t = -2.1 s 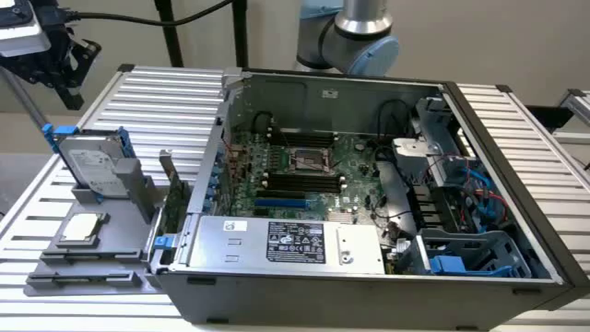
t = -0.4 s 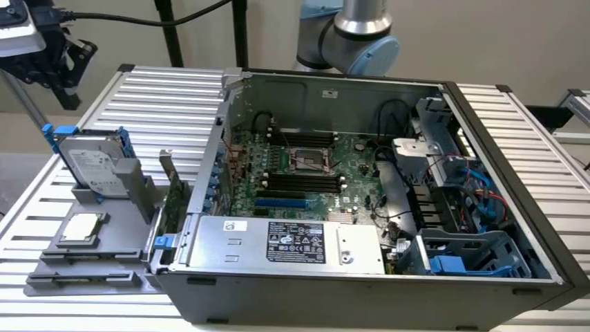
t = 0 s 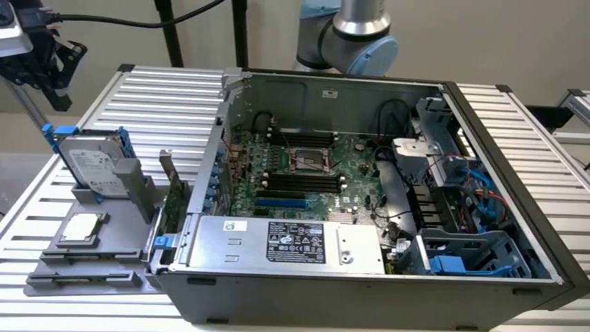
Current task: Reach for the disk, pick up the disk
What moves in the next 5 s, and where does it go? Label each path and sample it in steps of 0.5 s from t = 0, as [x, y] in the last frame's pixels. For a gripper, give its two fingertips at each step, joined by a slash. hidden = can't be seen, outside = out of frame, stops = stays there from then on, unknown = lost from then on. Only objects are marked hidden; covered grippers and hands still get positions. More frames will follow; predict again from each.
gripper: [66, 107]/[66, 107] [58, 108]/[57, 108] stops

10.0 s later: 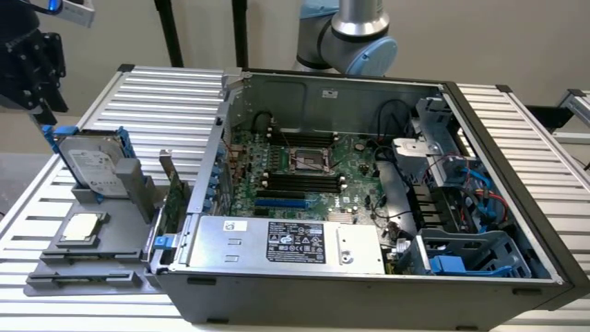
gripper: [60, 112]/[52, 121] [63, 109]/[50, 125] [65, 112]/[53, 129] [67, 115]/[54, 132] [69, 115]/[55, 135] [72, 119]/[58, 140] [75, 124]/[61, 144] [77, 128]/[64, 149] [80, 132]/[67, 153] stops

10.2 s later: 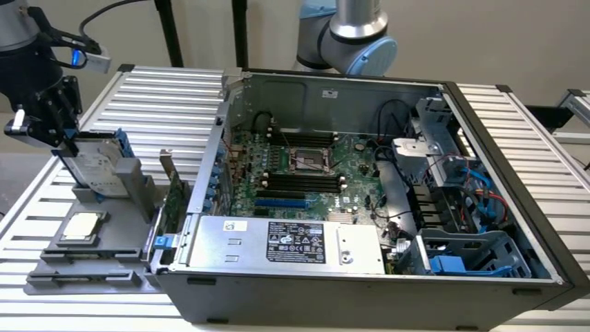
hard disk in blue caddy: [100, 164] [100, 164] [99, 163] [98, 161] [96, 153] [93, 143] [91, 134] [88, 124] [92, 111] [100, 98] [110, 85]
gripper: [78, 144]/[72, 155] [78, 144]/[72, 155] [78, 144]/[71, 154] [76, 141]/[69, 151] [72, 134]/[65, 144] [67, 123]/[60, 134] [63, 111]/[56, 121] [62, 98]/[55, 108] [65, 85]/[57, 95] [71, 70]/[63, 80] [81, 54]/[73, 64]

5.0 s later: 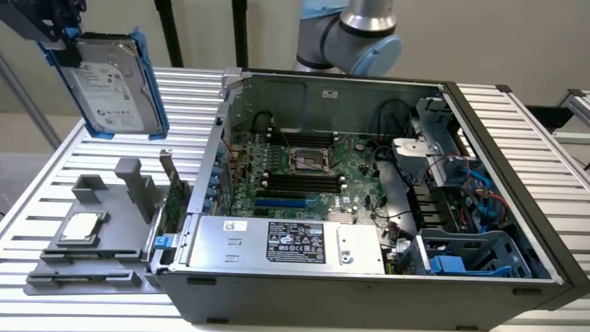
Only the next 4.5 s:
hard disk in blue caddy: [110, 85] [121, 71] [134, 60] [148, 52] [165, 48] [183, 49] [202, 51] [221, 53] [243, 55] [255, 57]
gripper: [81, 54]/[73, 64] [91, 38]/[83, 48] [102, 22]/[94, 31] [116, 10]/[109, 19] [133, 3]/[126, 13] [153, 4]/[147, 13] [173, 6]/[168, 15] [193, 8]/[189, 18] [214, 11]/[211, 21] [235, 13]/[233, 23]

